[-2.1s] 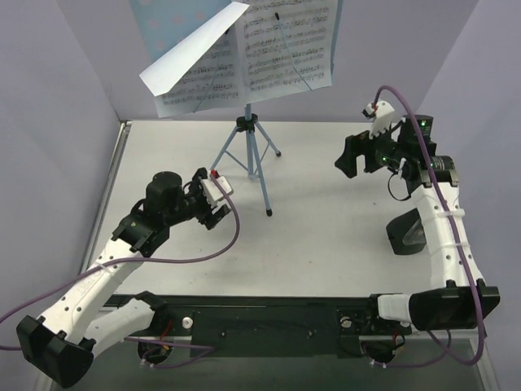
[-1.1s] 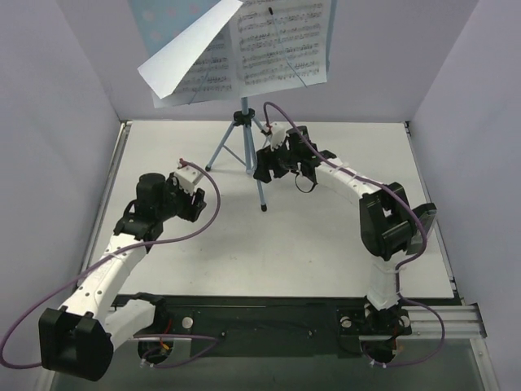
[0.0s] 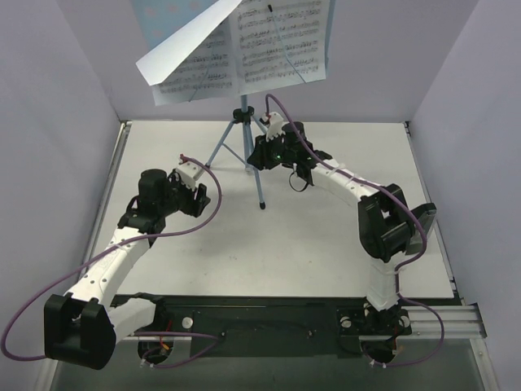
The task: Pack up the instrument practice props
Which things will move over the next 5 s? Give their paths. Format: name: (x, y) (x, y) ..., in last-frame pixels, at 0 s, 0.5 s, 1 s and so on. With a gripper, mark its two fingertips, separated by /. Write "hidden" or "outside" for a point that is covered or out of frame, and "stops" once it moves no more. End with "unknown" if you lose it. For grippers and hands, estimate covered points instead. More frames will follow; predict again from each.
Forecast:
light blue music stand: (239, 81) (254, 88) (284, 98) (306, 107) (311, 109) stops
sheet music page: (191, 55) (209, 65) (239, 80) (254, 90) stops
sheet music page: (282, 35) (300, 41) (332, 52) (357, 63) (362, 65) stops
robot's left gripper: (196, 190)/(210, 199) (206, 185)/(220, 197) (233, 176)/(245, 190) (247, 159)/(258, 173) (241, 159)/(253, 174) (203, 170)/(223, 190) (153, 132)/(181, 154) (136, 78)/(170, 109) (200, 85)/(219, 117) (204, 82)/(214, 94) (212, 89)/(212, 89)
robot's right gripper: (249, 159)/(252, 158) (262, 166)/(264, 165) (286, 188)/(287, 187) (291, 201)/(295, 199) (297, 207)/(311, 199) (309, 216)/(328, 196) (316, 184)/(334, 154) (298, 139)/(312, 113) (274, 124)/(286, 98) (269, 115)/(283, 94) (261, 111)/(274, 90)

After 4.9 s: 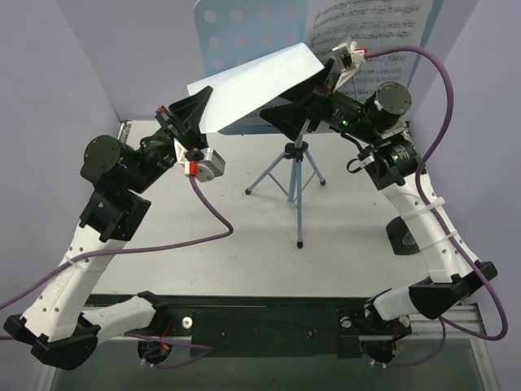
sheet music page: (256, 90) (254, 88) (252, 84) (204, 72) (158, 64) (125, 69) (158, 141) (193, 190) (173, 227) (155, 242) (152, 239)
robot's left gripper: (212, 89)/(212, 89) (210, 86)/(210, 86) (207, 79)/(207, 79) (150, 38)/(150, 38) (89, 22)/(89, 22) (55, 33)/(55, 33) (132, 132)/(132, 132) (186, 193)/(186, 193) (161, 204)/(161, 204) (138, 221)/(138, 221) (133, 218)/(133, 218)
robot's right gripper: (262, 111)/(275, 90) (254, 123)/(262, 97) (256, 130)/(264, 102) (257, 131)/(266, 102) (264, 132)/(279, 104) (284, 170)/(300, 136) (305, 217)/(321, 185) (309, 232)/(324, 204) stops

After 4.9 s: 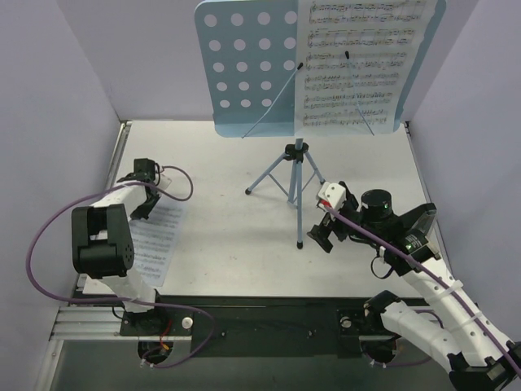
robot's left gripper: (133, 218)/(133, 218) (128, 220)/(128, 220) (126, 220)/(128, 221) (116, 213)/(131, 221) (109, 198)/(130, 205) (147, 161)/(165, 174) (206, 141)/(214, 160) (268, 167)/(269, 183) (287, 151)/(299, 181) (286, 124)/(308, 144) (289, 116)/(310, 130)
robot's right gripper: (308, 232)/(324, 205) (307, 232)/(323, 205) (307, 232)/(323, 205) (307, 232)/(323, 205) (301, 228)/(317, 203) (310, 220)/(325, 188) (313, 197)/(329, 161) (319, 141)/(343, 112) (347, 115)/(381, 88) (347, 102)/(379, 80) (342, 102)/(370, 84)

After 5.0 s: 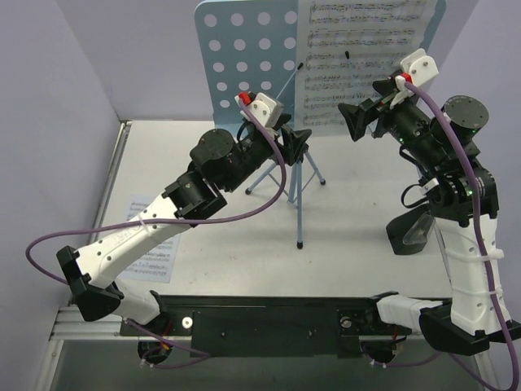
sheet music page: (359, 65) (359, 66) (359, 67) (361, 66) (363, 64) (366, 64) (369, 63) (378, 56) (356, 32) (278, 12) hidden
robot's left gripper: (289, 116)/(311, 130) (295, 110)/(310, 121) (311, 114)/(319, 121) (320, 104)/(322, 106) (325, 103)/(326, 103) (327, 101)/(328, 101) (327, 101)/(328, 101) (330, 97)/(331, 97) (335, 75)/(335, 75) (269, 2)/(269, 2) outside
robot's right gripper: (342, 102)/(370, 84) (341, 102)/(369, 84) (344, 103)/(366, 88) (352, 102)/(366, 93) (364, 99)/(370, 95) (355, 106)/(383, 89) (349, 97)/(365, 88) (362, 91)/(362, 91) (363, 94)/(363, 93) (348, 101)/(373, 86) (344, 137)/(369, 113)

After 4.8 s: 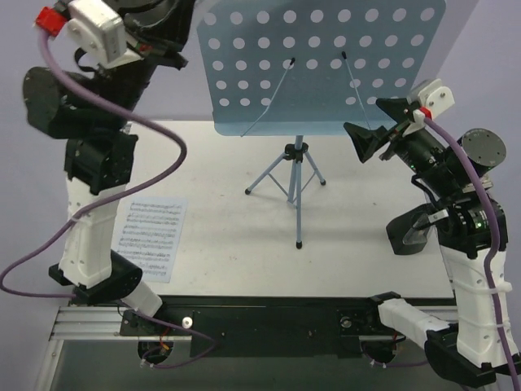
sheet music page: hidden (122, 34) (72, 97) (151, 179) (160, 214) (156, 235) (152, 238) (148, 235) stops
robot's left gripper: outside outside (80, 145)/(80, 145) (161, 193)/(162, 193) (157, 225)/(157, 225) (128, 244)/(129, 244) (124, 250)/(124, 250) (125, 242)/(125, 242) (123, 247)/(123, 246) (111, 254)/(122, 251) (101, 237)/(125, 232)
robot's right gripper: (347, 121)/(373, 101) (321, 223)/(330, 193) (304, 221)/(311, 197) (294, 212)/(304, 193) (295, 207)/(306, 187) (298, 215)/(309, 194) (300, 221)/(311, 200) (300, 221)/(311, 200) (300, 221)/(311, 200) (300, 222)/(311, 201) (311, 228)/(323, 205)

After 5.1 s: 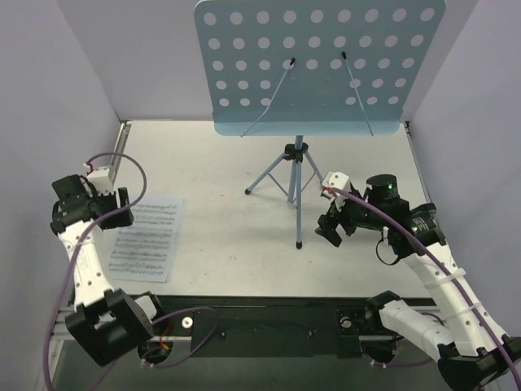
light blue music stand: (311, 108) (311, 108) (308, 109) (290, 110) (286, 110) (286, 110) (286, 110) (286, 112) stops
robot's left gripper: (110, 220)/(134, 218) (203, 194)/(214, 213) (224, 190)/(228, 212) (224, 185)/(228, 207) (246, 174)/(248, 194) (258, 164)/(258, 183) (255, 161)/(256, 182) (256, 158)/(258, 177) (257, 157)/(262, 172) (257, 152)/(260, 165) (267, 155)/(269, 164)
robot's right gripper: (316, 230)/(329, 207) (312, 222)/(322, 199) (299, 232)/(300, 212) (284, 244)/(281, 226) (306, 218)/(309, 199) (308, 189)/(316, 174) (289, 178)/(295, 166) (296, 174)/(297, 172) (297, 180)/(298, 178) stops

